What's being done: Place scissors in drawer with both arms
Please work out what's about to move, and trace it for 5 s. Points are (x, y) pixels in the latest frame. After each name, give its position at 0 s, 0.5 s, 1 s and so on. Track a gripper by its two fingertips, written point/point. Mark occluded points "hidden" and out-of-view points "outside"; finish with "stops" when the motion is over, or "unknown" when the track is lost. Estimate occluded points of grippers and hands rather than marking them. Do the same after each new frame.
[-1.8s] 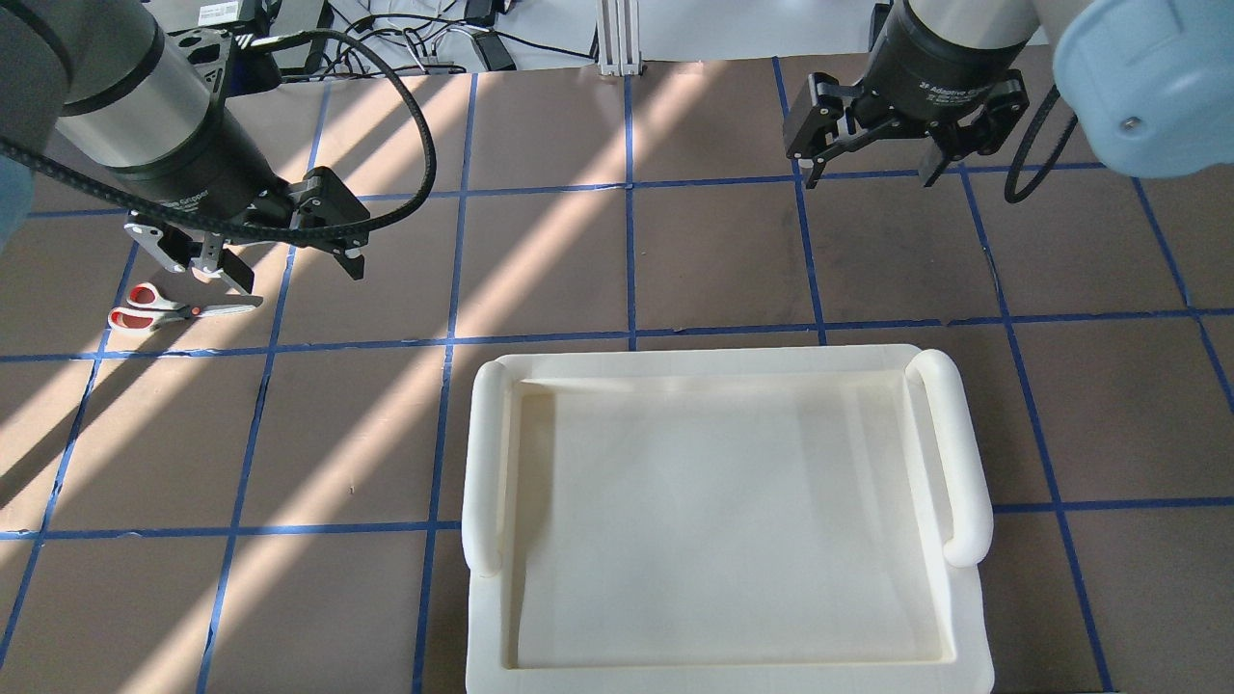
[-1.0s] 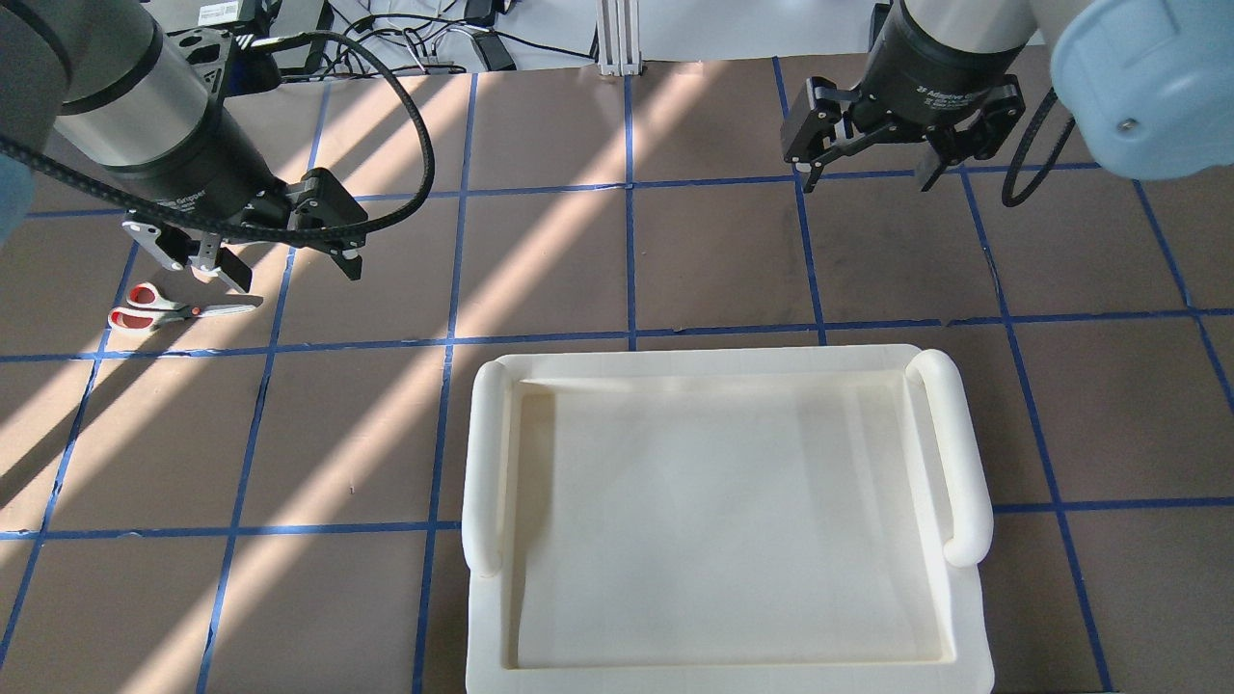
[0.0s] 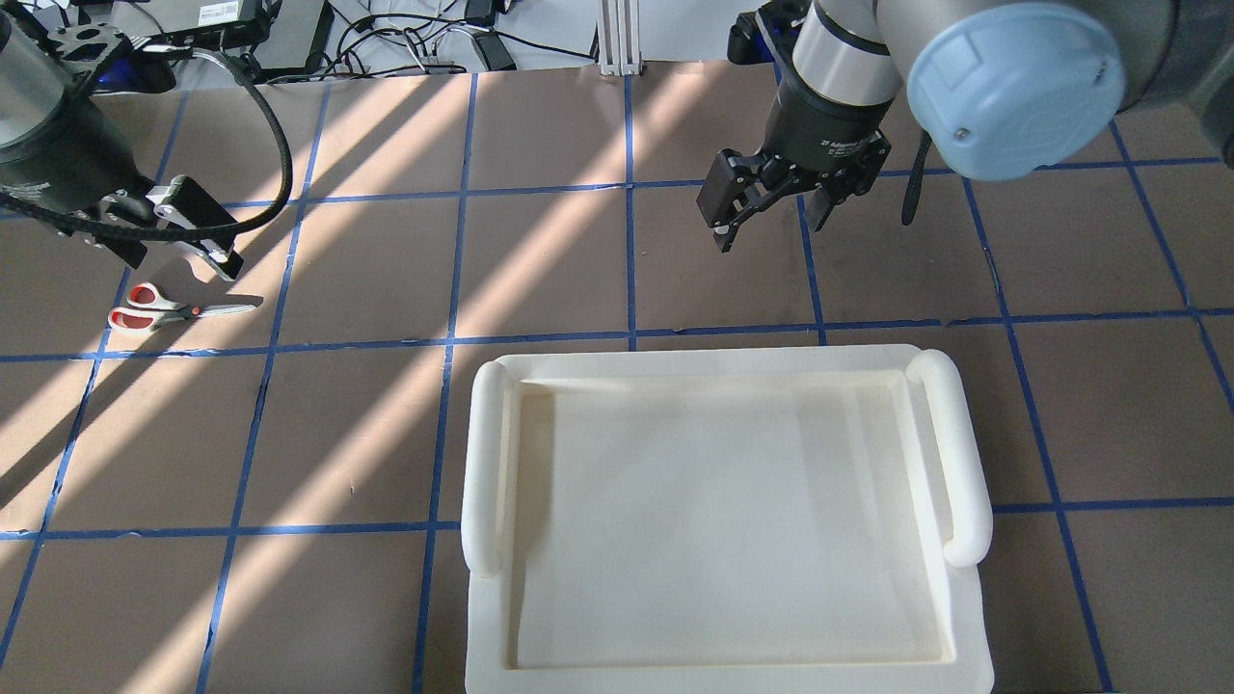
wooden drawer with white handle: hidden hidden hidden hidden hidden hidden hidden (688, 459) (687, 441) (683, 409) (681, 387)
white tray-topped cabinet: (727, 520) (727, 520) (727, 520) (727, 520) (727, 520) (727, 520) (727, 520) (727, 520) (727, 519) (726, 509) (723, 495)
robot's left gripper: (147, 262)/(237, 271) (85, 246)/(151, 282) (81, 242)/(110, 298) (109, 242)/(112, 303) (123, 255)/(115, 315) (140, 264)/(128, 323) (162, 281)/(149, 337) (175, 289)/(162, 343) (181, 293)/(169, 346) (186, 300)/(176, 338) (187, 312)/(186, 316)
robot's right gripper: (726, 240)/(809, 223) (704, 294)/(749, 244) (709, 320)/(721, 268) (684, 342)/(682, 292) (674, 361)/(665, 312) (680, 371)/(671, 324) (692, 382)/(681, 336) (691, 382)/(681, 339) (691, 344)/(683, 310) (682, 307)/(675, 274) (679, 287)/(671, 253)

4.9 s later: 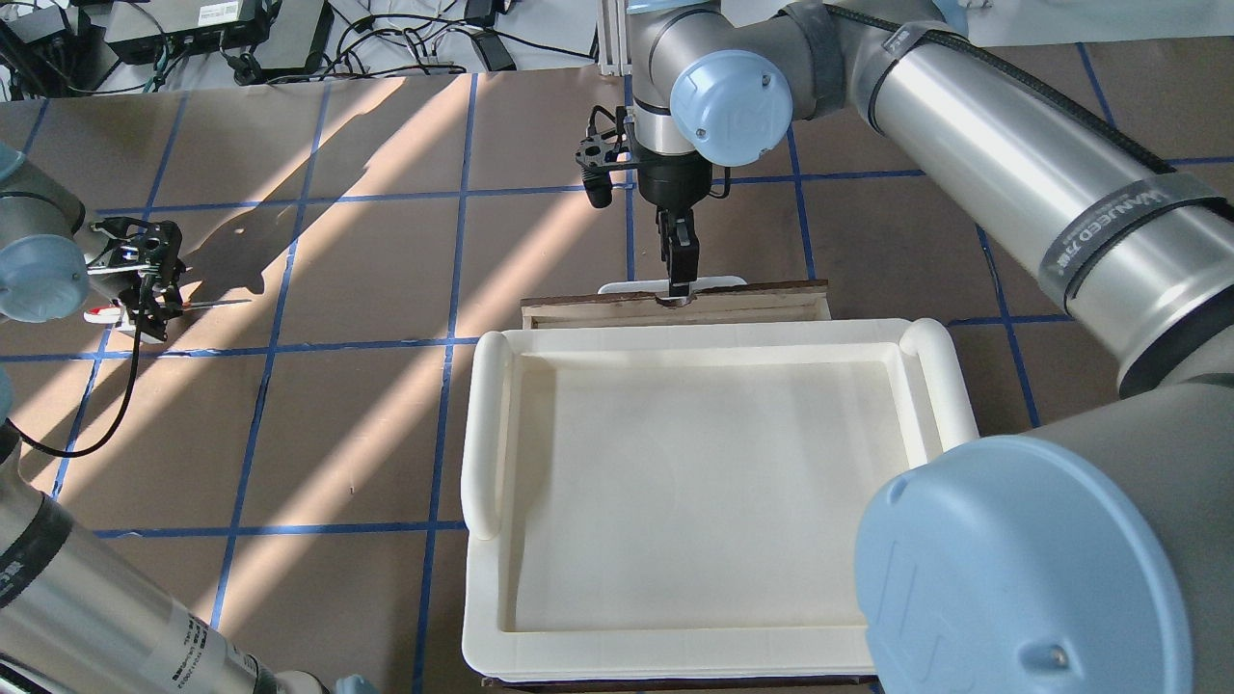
orange-handled scissors: (160, 307) (173, 280) (186, 254) (208, 235) (240, 223) (287, 214) (365, 216) (453, 229) (553, 263) (617, 298) (634, 312)
wooden drawer with white handle: (681, 391) (681, 377) (682, 362) (683, 353) stops
white tray-topped cabinet: (723, 495) (722, 493) (722, 491) (723, 501) (727, 520) stops
robot's left gripper: (188, 312)/(186, 321) (188, 300)/(187, 304) (207, 269)/(207, 269) (247, 246)/(247, 246) (280, 239)/(280, 239) (326, 233)/(326, 233) (398, 232)/(398, 232) (476, 244)/(476, 244) (573, 283)/(573, 283) (626, 316)/(626, 316) (637, 328)/(637, 328)
robot's right gripper: (678, 293)/(671, 259) (684, 276)/(677, 242) (682, 263)/(675, 228) (679, 256)/(671, 221) (686, 238)/(677, 184) (700, 211)/(710, 147) (772, 218)/(825, 155) (824, 250)/(921, 217) (825, 239)/(939, 233) (824, 223)/(941, 222) (823, 222)/(939, 222)

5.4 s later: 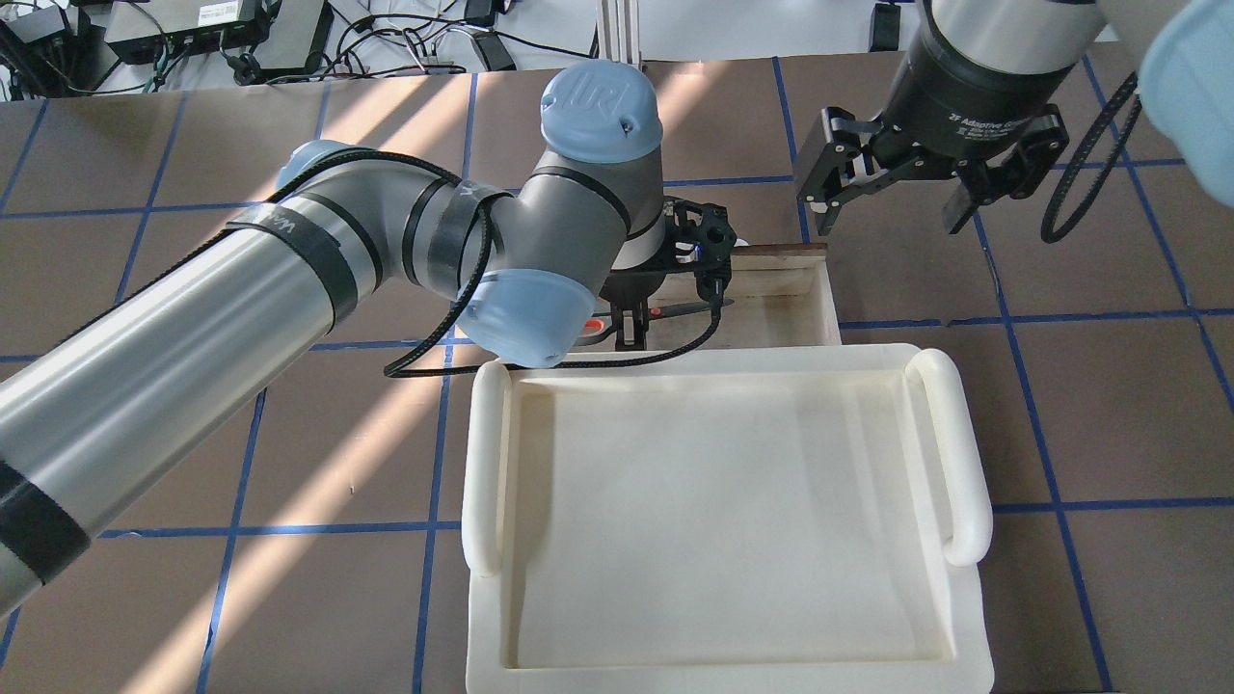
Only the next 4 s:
robot's left gripper: (637, 331)/(637, 331) (637, 317)/(638, 341) (628, 273)/(637, 347) (584, 247)/(620, 320) (468, 206)/(537, 255) (369, 198)/(456, 222) (278, 211)/(373, 219) (238, 232)/(336, 228) (233, 248)/(333, 236)

